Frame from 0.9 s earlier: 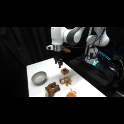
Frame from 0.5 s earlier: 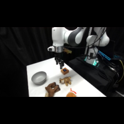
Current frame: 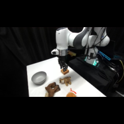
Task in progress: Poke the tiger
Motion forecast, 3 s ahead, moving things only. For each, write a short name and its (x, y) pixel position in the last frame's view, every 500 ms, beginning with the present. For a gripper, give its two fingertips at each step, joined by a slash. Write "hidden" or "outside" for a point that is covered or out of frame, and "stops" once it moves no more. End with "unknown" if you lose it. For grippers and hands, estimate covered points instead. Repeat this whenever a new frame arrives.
robot gripper: (61, 69)/(64, 71) (64, 72)/(64, 73) (65, 76)/(66, 77) (66, 80)/(67, 80) (66, 80)/(67, 81) (65, 76)/(67, 79) (64, 73)/(68, 77)

